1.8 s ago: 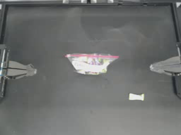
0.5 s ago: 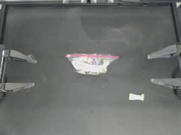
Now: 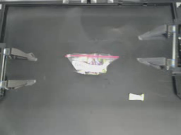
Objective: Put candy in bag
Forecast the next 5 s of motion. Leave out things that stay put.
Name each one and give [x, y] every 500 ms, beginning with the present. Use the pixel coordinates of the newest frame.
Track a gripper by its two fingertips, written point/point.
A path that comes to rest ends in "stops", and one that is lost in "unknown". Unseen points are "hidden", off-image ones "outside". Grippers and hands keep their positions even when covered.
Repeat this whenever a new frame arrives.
right gripper: [139, 37]/[137, 59] [111, 34]/[109, 54] [89, 39]/[90, 57] [80, 41]/[80, 59] [75, 43]/[75, 60] [72, 46]/[71, 61] [70, 50]/[70, 61] [68, 52]/[69, 61] [68, 53]/[68, 61] [68, 54]/[68, 60] [68, 56]/[68, 59]

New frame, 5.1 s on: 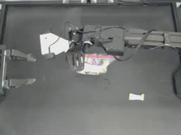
left gripper: [36, 60]/[36, 80] [36, 61]/[36, 80] [34, 60]/[34, 79] [36, 57]/[37, 75] [43, 54]/[46, 71] [55, 50]/[58, 66] [61, 48]/[66, 64] [65, 47]/[71, 64] [69, 48]/[74, 64] [72, 49]/[76, 65] [73, 52]/[76, 63]
right gripper: [68, 56]/[68, 59] [68, 56]/[68, 58] [69, 56]/[70, 58] [71, 56]/[71, 57] [73, 56]/[74, 58] stops

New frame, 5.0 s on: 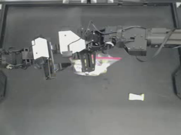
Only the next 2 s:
left gripper: [73, 52]/[76, 63] [73, 53]/[75, 61] [73, 53]/[75, 61] [73, 53]/[75, 61] [73, 55]/[75, 59]

